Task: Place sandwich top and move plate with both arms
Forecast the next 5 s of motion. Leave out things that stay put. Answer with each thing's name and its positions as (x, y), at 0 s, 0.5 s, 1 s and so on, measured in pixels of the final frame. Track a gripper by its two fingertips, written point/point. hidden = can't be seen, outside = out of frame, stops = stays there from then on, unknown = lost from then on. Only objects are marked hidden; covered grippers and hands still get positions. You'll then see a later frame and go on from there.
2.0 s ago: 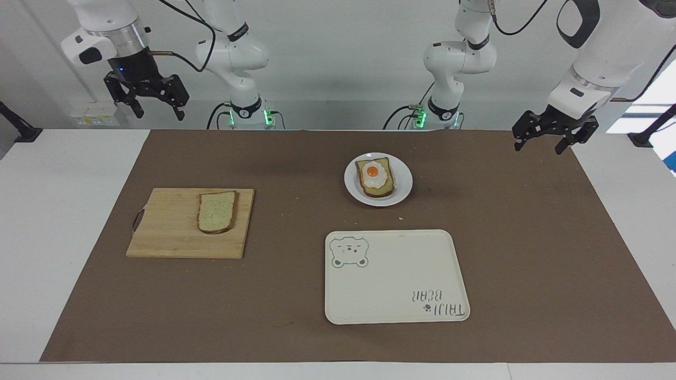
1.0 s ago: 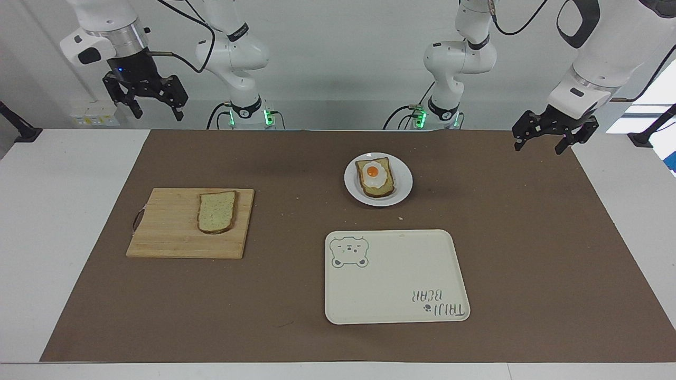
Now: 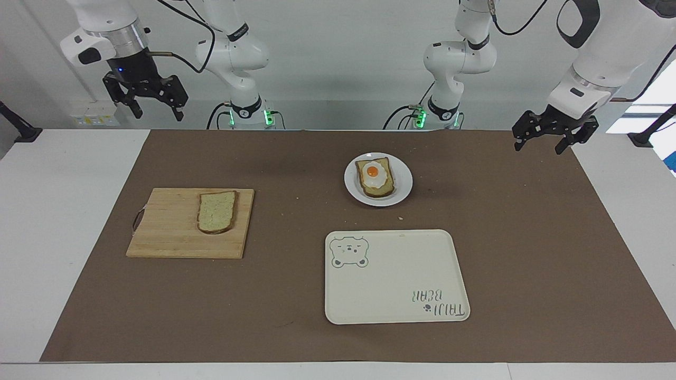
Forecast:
robot's right gripper: (141, 116)/(179, 118) (141, 116)/(179, 118) (141, 116)/(179, 118) (141, 116)/(179, 118) (143, 120)/(181, 122) (149, 154)/(187, 154) (164, 191)/(197, 188) (179, 207)/(209, 203) (182, 214)/(210, 209) (194, 217)/(205, 215) (199, 216)/(200, 216)

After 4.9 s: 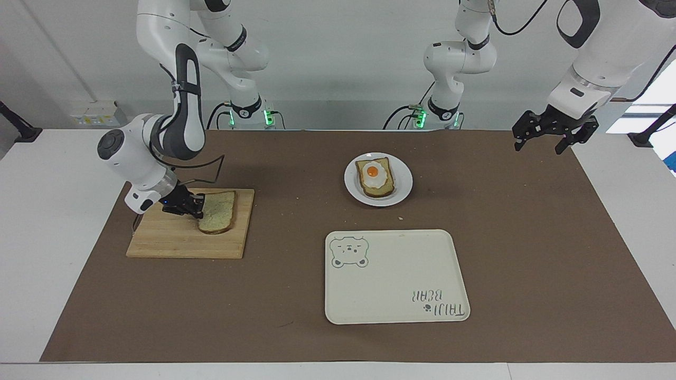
plain bread slice: (217, 211) (217, 211) (217, 196) (233, 180) (279, 170) (336, 165) (370, 165) (377, 169) (380, 173) stops
robot's right gripper: (199, 216)/(200, 216) (198, 216)/(199, 216) (196, 200)/(198, 199) (209, 180)/(210, 179) (262, 171)/(263, 170) (320, 164)/(321, 163) (354, 164)/(355, 164) (368, 166)/(369, 166) (365, 174)/(366, 174) (349, 183)/(366, 179) (295, 191)/(324, 186)

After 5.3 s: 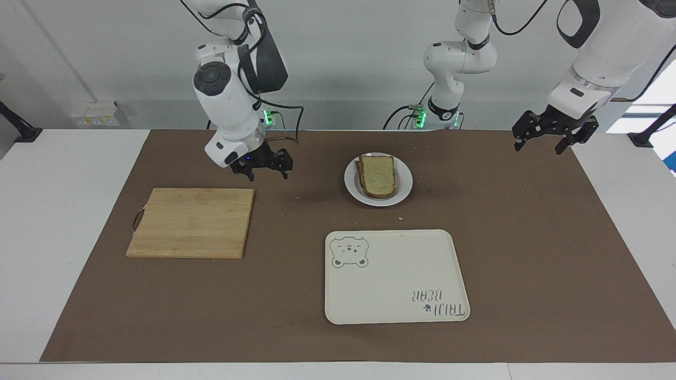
robot's right gripper: (257, 179)/(288, 177) (210, 168)/(242, 169) (173, 157)/(209, 160) (159, 130)/(197, 132) (148, 124)/(186, 126) (132, 121)/(170, 124) (139, 119)/(179, 120) (143, 117)/(184, 117) (137, 104)/(175, 106) stops

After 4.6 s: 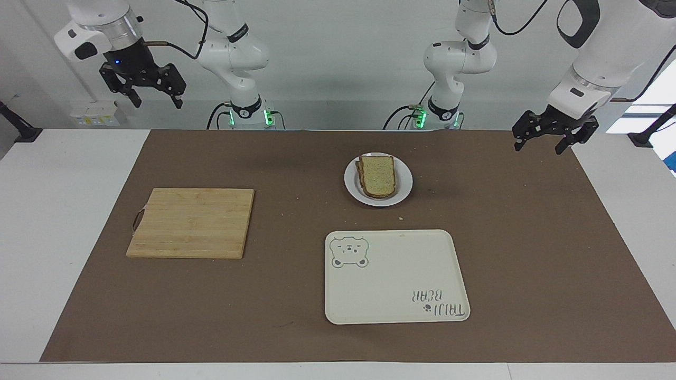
robot's left gripper: (519, 148)/(557, 150) (519, 148)/(557, 150) (519, 148)/(557, 150) (519, 148)/(557, 150) (519, 148)/(557, 150) (519, 147)/(555, 150) (481, 149)/(509, 156) (442, 161)/(464, 170) (406, 169)/(426, 176) (398, 168)/(410, 173) (394, 169)/(400, 171)

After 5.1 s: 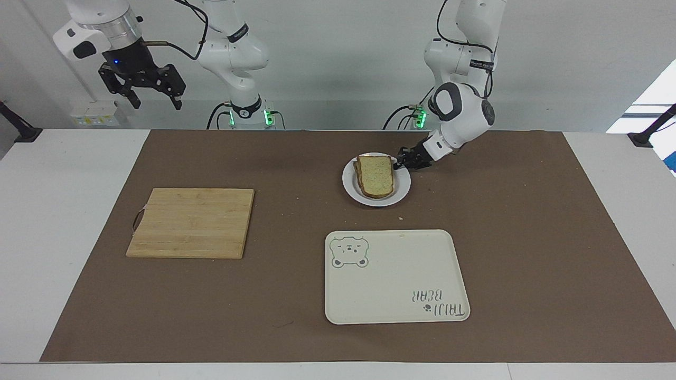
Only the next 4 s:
plain bread slice: (376, 175) (385, 179) (393, 189) (402, 214) (401, 247) (399, 268) stops
round white plate: (376, 179) (387, 183) (394, 191) (403, 215) (402, 248) (400, 269) stops
bread slice with fried egg: (373, 177) (384, 181) (391, 189) (399, 213) (398, 246) (396, 265) stops
robot's left gripper: (395, 169)/(400, 171) (412, 174)/(413, 174) (424, 180)/(425, 180) (432, 200)/(432, 200) (438, 238)/(439, 238) (429, 253)/(431, 253) (457, 240)/(471, 245) (483, 213)/(508, 213) (515, 169)/(549, 169)

